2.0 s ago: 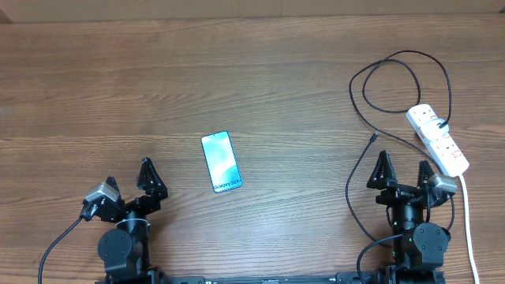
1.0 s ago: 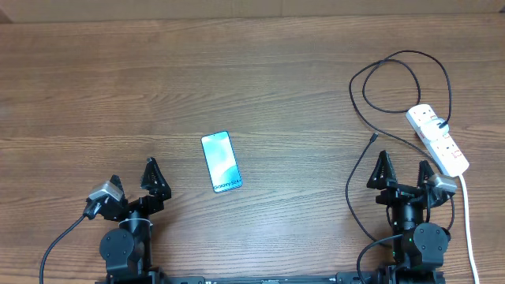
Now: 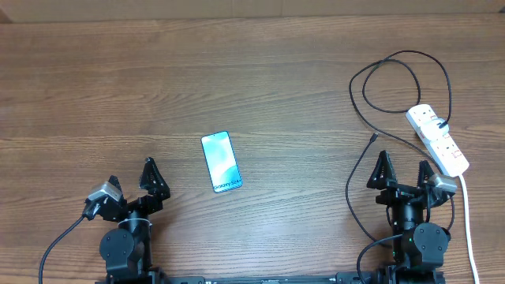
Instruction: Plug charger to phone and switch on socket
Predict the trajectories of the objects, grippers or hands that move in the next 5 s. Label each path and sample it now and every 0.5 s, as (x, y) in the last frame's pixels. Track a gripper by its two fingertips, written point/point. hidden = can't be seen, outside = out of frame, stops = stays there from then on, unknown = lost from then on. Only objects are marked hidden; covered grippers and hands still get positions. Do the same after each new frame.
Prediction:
robot's left gripper: (113, 177)/(145, 161) (120, 174)/(154, 163) (113, 177)/(153, 166) (109, 152)/(154, 145) (150, 118)/(191, 113) (198, 130)/(240, 134) (199, 152)/(238, 146) (199, 166)/(233, 156) (199, 162)/(233, 152) (199, 157)/(233, 148) (198, 162)/(232, 153)

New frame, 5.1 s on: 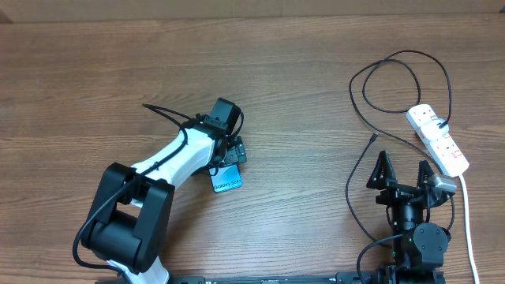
Galaxy smartphone: (222, 162) (222, 162) (222, 162) (220, 163) (220, 164) (221, 168) (222, 165) (223, 157) (220, 152) (221, 151) (225, 151)
robot's left gripper: (198, 163)/(231, 154) (198, 162)/(232, 152) (199, 162)/(230, 153) (202, 163)/(227, 156) (204, 163)/(225, 157) (204, 166)/(226, 160) (207, 165)/(229, 159) (208, 159)/(231, 152) (206, 155)/(228, 145) (205, 158)/(225, 144) (215, 153)/(232, 137)

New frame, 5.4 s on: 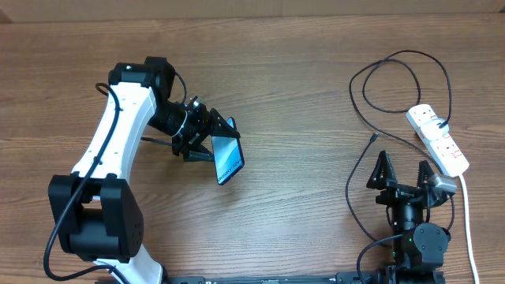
Galaxy smartphone: (227, 151) (229, 151) (229, 151) (228, 148) (225, 142) (221, 136) (219, 136) (215, 138) (212, 139) (213, 136) (215, 134)
robot's left gripper: (217, 156)/(233, 139) (218, 156)/(234, 139) (218, 156)/(234, 139) (218, 155)/(234, 138) (213, 146)/(230, 131) (205, 132)/(223, 119) (206, 141)/(227, 131) (198, 143)/(220, 134) (198, 141)/(220, 132) (201, 139)/(221, 127) (203, 139)/(223, 126)
robot's right gripper: (383, 153)/(421, 162) (383, 153)/(421, 162) (383, 153)/(421, 162) (383, 153)/(421, 162) (383, 153)/(421, 162) (383, 153)/(421, 162) (383, 153)/(421, 162) (383, 153)/(421, 162) (383, 153)/(421, 162) (382, 153)/(419, 161) (341, 167)/(366, 166)

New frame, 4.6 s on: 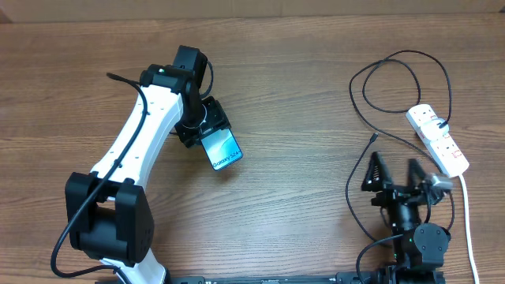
Galaxy smartphone: (214, 135) (215, 134) (218, 133) (226, 121) (234, 108) (241, 106) (257, 110) (265, 112) stops
robot's left gripper: (202, 140)/(222, 127) (204, 139)/(224, 126) (207, 138)/(226, 124) (215, 124)/(229, 106) (223, 116)/(236, 96) (233, 113)/(244, 92) (249, 116)/(262, 96) (259, 119)/(273, 100) (259, 119)/(273, 100) (258, 119)/(272, 100) (254, 124)/(279, 94)
robot's right gripper: (372, 155)/(407, 159) (340, 164)/(367, 164) (333, 146)/(358, 150) (298, 139)/(317, 136) (262, 129)/(282, 124) (260, 117)/(282, 114) (259, 117)/(275, 115) (264, 114)/(275, 114) (268, 114)/(274, 114) (270, 115)/(273, 115) (267, 118)/(267, 118)

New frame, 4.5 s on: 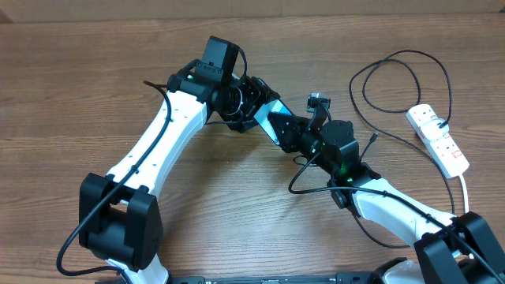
Galaxy smartphone: (267, 114) (264, 115) (264, 119) (261, 127) (254, 133) (254, 133) (254, 136) (256, 140) (254, 139) (249, 141) (244, 144)
robot's left gripper: (258, 119)/(272, 100) (254, 124)/(279, 94) (206, 101)/(230, 73) (126, 136)/(161, 105) (133, 151)/(165, 116) (187, 148)/(210, 111) (175, 156)/(201, 118) (159, 205)/(172, 167) (216, 167)/(212, 131) (237, 152)/(235, 120) (240, 146)/(238, 124)
robot's right gripper: (270, 115)/(273, 115) (267, 118)/(267, 118) (280, 122)/(280, 122) (265, 132)/(265, 132) (263, 135)/(263, 135) (263, 135)/(263, 135) (263, 138)/(263, 138) (264, 141)/(264, 141) (265, 139)/(265, 139) (260, 140)/(260, 140) (249, 146)/(249, 146)

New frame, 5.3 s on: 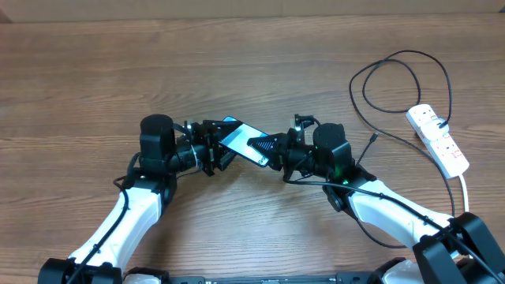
Galaxy smartphone: (245, 142) (244, 142) (243, 143) (243, 143) (243, 143) (238, 143) (236, 146) (236, 152) stops
robot's left gripper: (239, 144)/(238, 126) (244, 141)/(243, 130) (243, 140)/(243, 132) (243, 140)/(243, 134) (243, 140)/(243, 139) (241, 140)/(241, 139) (223, 139)/(223, 139) (234, 152)/(234, 152) stops
robot's right gripper: (251, 143)/(251, 143) (250, 143)/(250, 143) (250, 146)/(250, 146) (250, 146)/(250, 146) (250, 146)/(250, 146) (250, 143)/(251, 156) (261, 141)/(265, 167) (280, 122)/(296, 146) (319, 112)/(340, 131) (351, 130)/(376, 152) (358, 142)/(379, 156)

